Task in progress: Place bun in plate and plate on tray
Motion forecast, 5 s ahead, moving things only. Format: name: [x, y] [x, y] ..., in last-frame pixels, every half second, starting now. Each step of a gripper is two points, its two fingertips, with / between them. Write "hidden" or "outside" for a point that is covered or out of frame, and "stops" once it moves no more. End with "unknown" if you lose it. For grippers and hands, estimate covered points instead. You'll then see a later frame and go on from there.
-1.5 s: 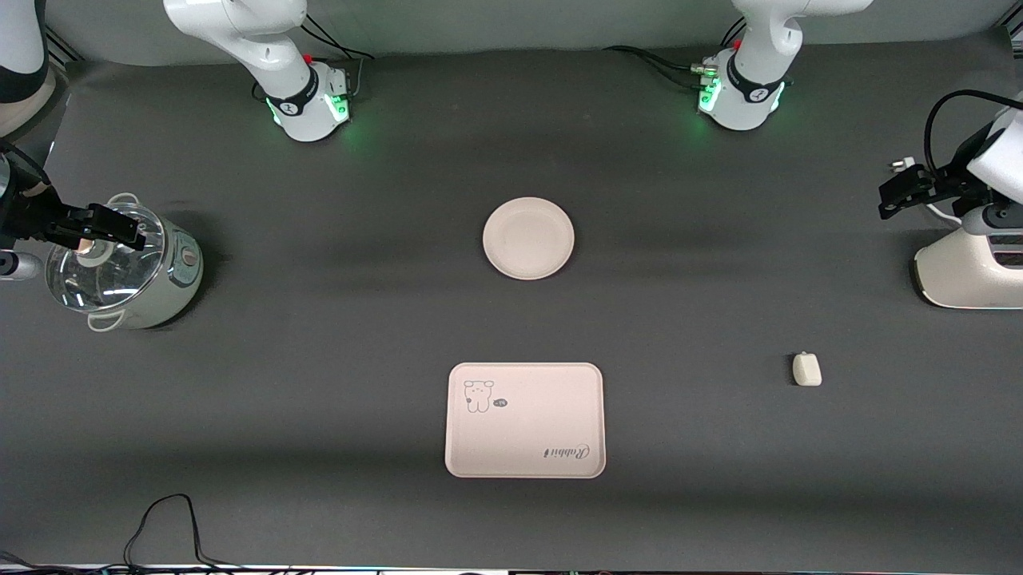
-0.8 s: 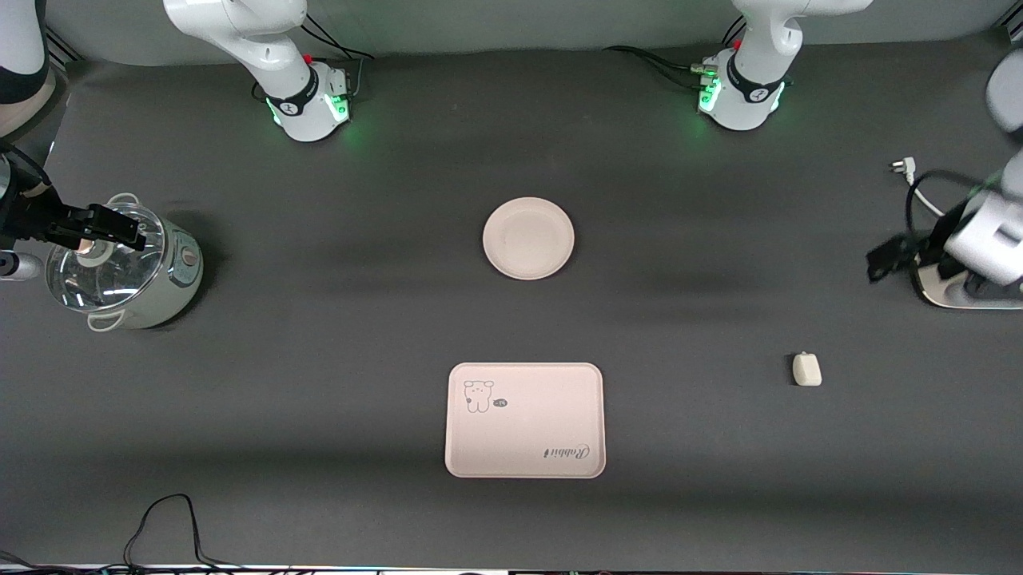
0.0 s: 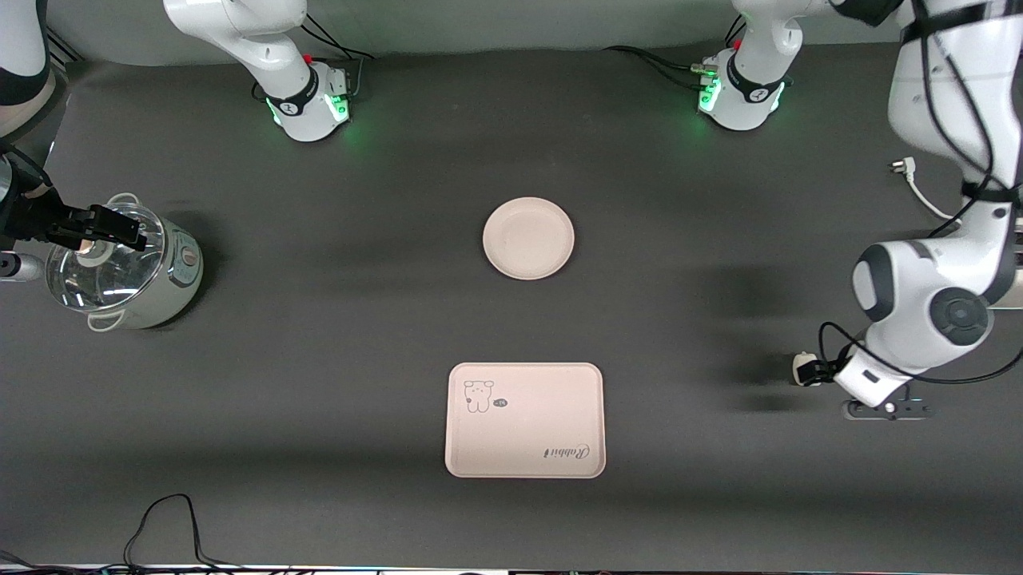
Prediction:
small white bun: [807, 369] [807, 369] [807, 369] [802, 354] [762, 290] [670, 228] hidden hidden hidden hidden hidden
robot's left gripper: [808, 381]/[857, 380] [791, 380]/[836, 379] [799, 378]/[817, 378] [806, 373]/[811, 373] [771, 298]/[779, 297] [631, 233]/[639, 231] [536, 239]/[544, 237] [524, 245]/[534, 243] [512, 248]/[541, 243] [507, 251]/[546, 242] [543, 300]/[585, 287]

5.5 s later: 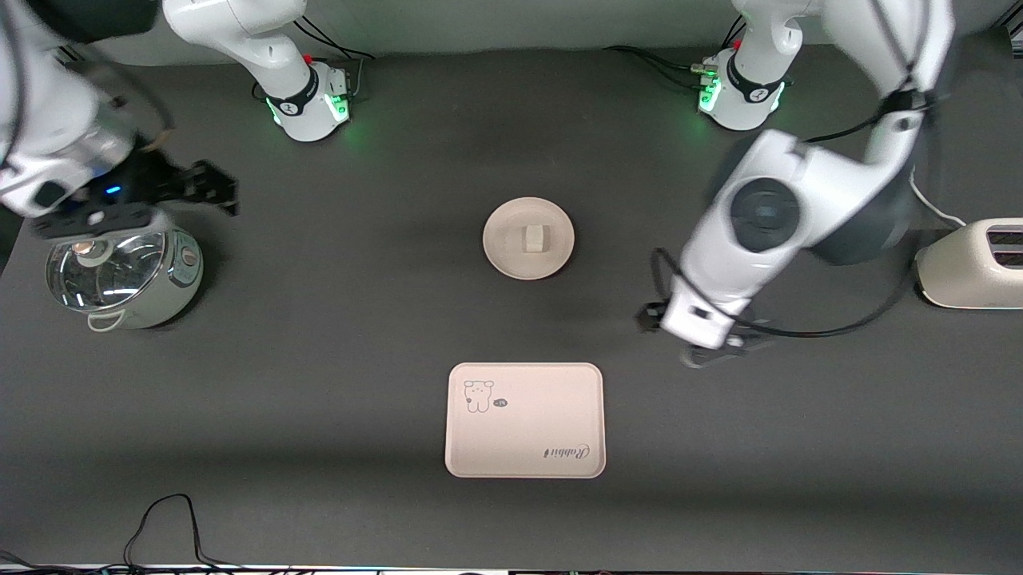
robot's left gripper: [651, 327]/[703, 309] [806, 317]/[865, 301] [891, 288]/[956, 278] [901, 248]/[968, 240] [896, 243]/[963, 237] [883, 247]/[949, 242] stops
robot's right gripper: [167, 220]/[228, 212] [345, 141]/[405, 133] [438, 107]/[494, 94] [441, 126]/[494, 115] [448, 178]/[494, 173] [461, 213]/[502, 209] [466, 240]/[504, 237] [467, 244]/[504, 241] [467, 244]/[503, 242] [482, 246]/[490, 246] [487, 246]/[489, 246]

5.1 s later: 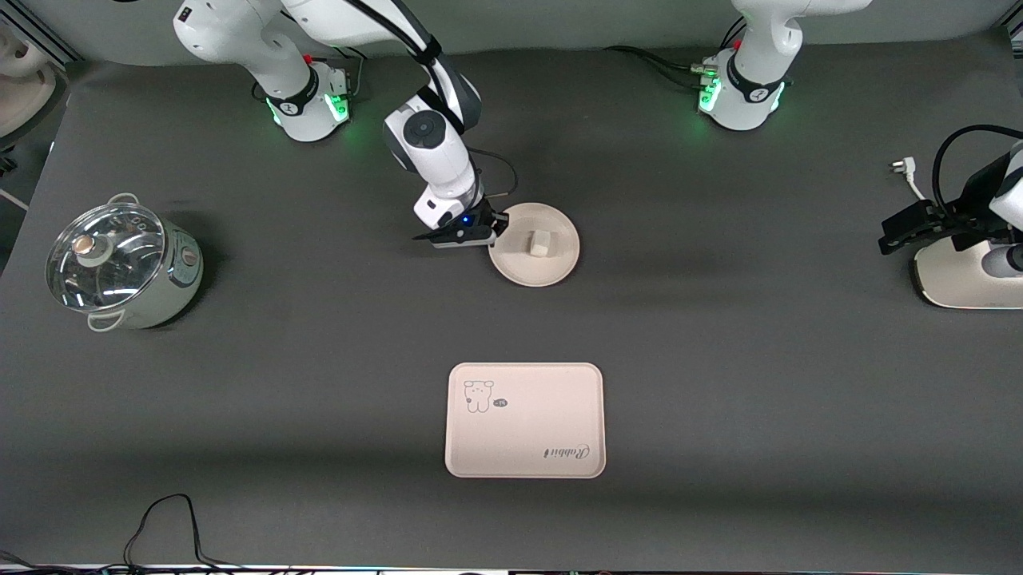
small white bun: [540, 243] [539, 216] [538, 275] [537, 341] [536, 406] [540, 421] stops
round beige plate: [534, 244] [532, 216] [531, 274] [530, 339] [529, 403] [534, 418] stops
robot's right gripper: [489, 244]/[490, 244] [481, 221]/[483, 220] [476, 233]/[479, 233] [473, 327]/[475, 327] [472, 395]/[474, 396] [483, 408]/[485, 409] [483, 410]/[484, 410] [476, 411]/[491, 415] [458, 392]/[501, 399] [346, 326]/[397, 336] [166, 259]/[223, 261]

